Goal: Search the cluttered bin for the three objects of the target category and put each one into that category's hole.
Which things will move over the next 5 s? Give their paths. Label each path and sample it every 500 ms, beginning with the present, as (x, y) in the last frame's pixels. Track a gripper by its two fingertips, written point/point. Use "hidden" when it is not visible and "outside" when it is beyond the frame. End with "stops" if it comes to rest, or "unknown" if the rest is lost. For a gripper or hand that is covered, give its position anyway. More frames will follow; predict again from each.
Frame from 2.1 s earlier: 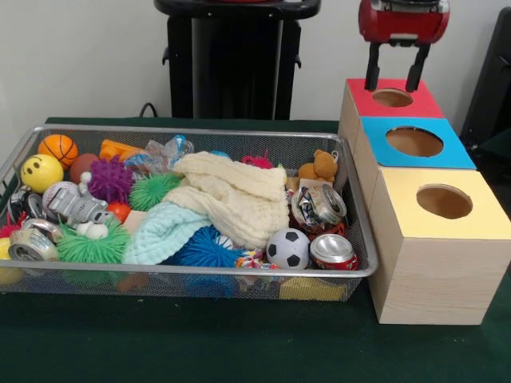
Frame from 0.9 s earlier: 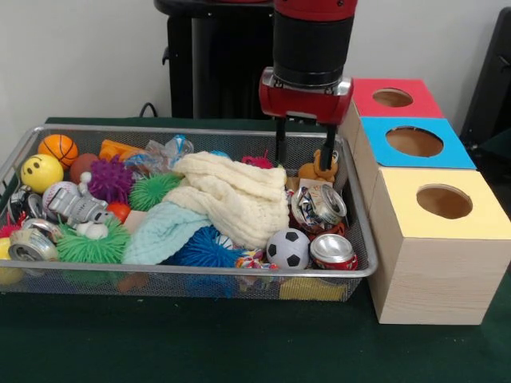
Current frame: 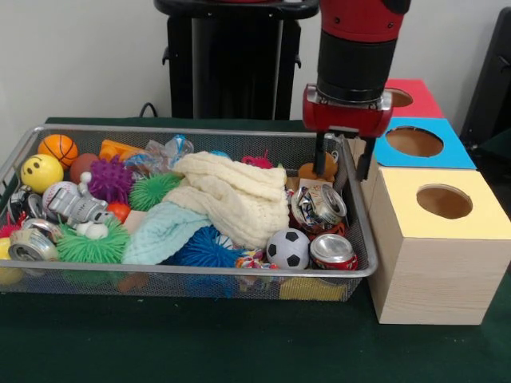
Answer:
gripper: (352, 179)/(321, 176) (359, 189)/(328, 186) (341, 182)/(310, 178) (329, 165)/(299, 161) (332, 158)/(304, 153) (279, 170)/(254, 164) (245, 179)/(221, 172) (261, 186)/(237, 180) (281, 179)/(256, 174) (299, 142)/(273, 137) (300, 131)/(272, 125)

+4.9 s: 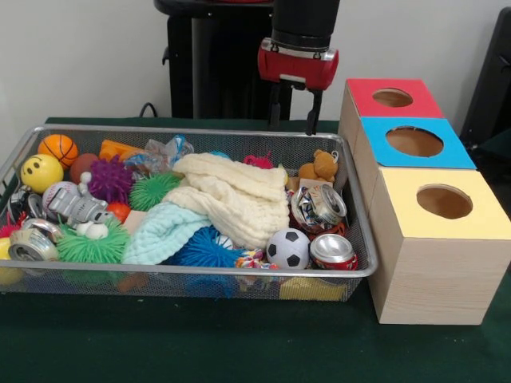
gripper: (301, 132)/(273, 127) (300, 136)/(271, 131) (304, 164)/(273, 159) (308, 191)/(275, 185) (304, 234)/(268, 228) (304, 264)/(266, 258) (322, 254)/(284, 252) (327, 264)/(290, 265) (307, 289)/(270, 292) (269, 266)/(234, 268) (274, 243)/(241, 245)

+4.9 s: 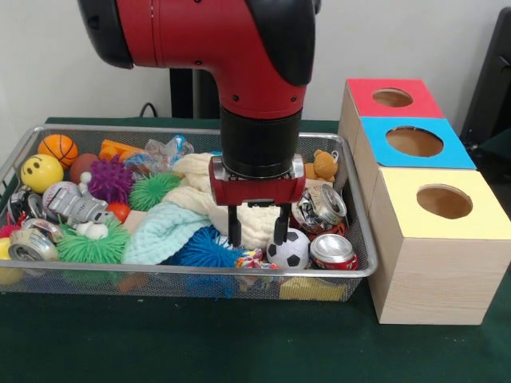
gripper: (272, 243)/(239, 246) (292, 240)/(260, 244) (295, 246)/(264, 250) (296, 249)/(266, 253) (295, 243)/(265, 248) (295, 214)/(265, 218) (294, 210)/(263, 213) (280, 215)/(250, 218) (253, 221)/(222, 222) (245, 235)/(215, 236) (256, 254)/(228, 257)

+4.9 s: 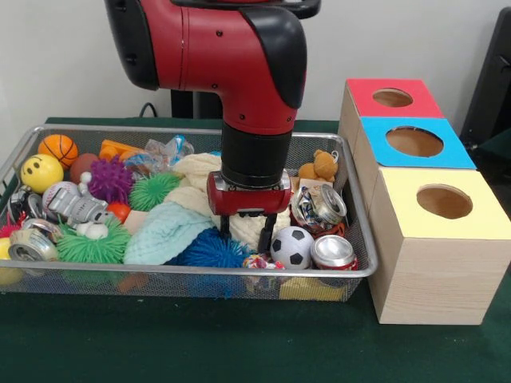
small soccer ball: (292, 248) (294, 248) (297, 247) (304, 242) (305, 242) (307, 241) (307, 241) (291, 245) stops
gripper: (255, 254)/(227, 256) (256, 256)/(228, 258) (260, 254)/(231, 256) (269, 248)/(239, 249) (271, 246)/(241, 246) (272, 243)/(242, 243) (273, 244)/(243, 244) (277, 250)/(246, 250) (302, 256)/(271, 257) (305, 260)/(273, 261) (303, 273)/(270, 273)

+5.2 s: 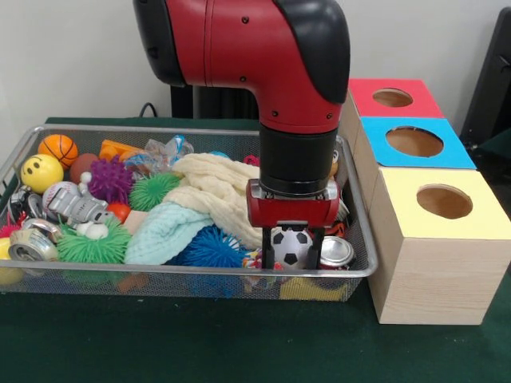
gripper: (303, 274)/(270, 274) (302, 269)/(269, 270) (285, 250)/(250, 249) (227, 245)/(191, 241) (246, 261)/(211, 259) (279, 270)/(247, 270) (284, 279)/(253, 280) (284, 282)/(253, 282) (284, 282)/(253, 282) (283, 282)/(256, 282) (274, 282)/(272, 282)

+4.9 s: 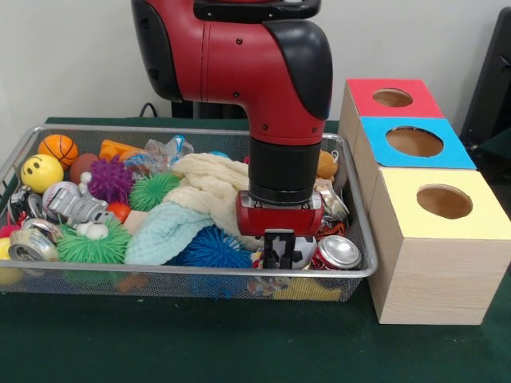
multicolored crumpled wrapper: (269, 274) (269, 274) (279, 259) (306, 244) (324, 233) (322, 219) (318, 197) (337, 176) (386, 156) (388, 152) (390, 150)
gripper: (274, 282)/(272, 282) (274, 282)/(272, 282) (290, 269)/(288, 269) (318, 248)/(316, 248) (336, 237)/(334, 237) (337, 225)/(335, 225) (313, 201)/(311, 201) (343, 183)/(341, 183) (397, 160)/(395, 160) (399, 156)/(397, 156) (398, 155)/(396, 155)

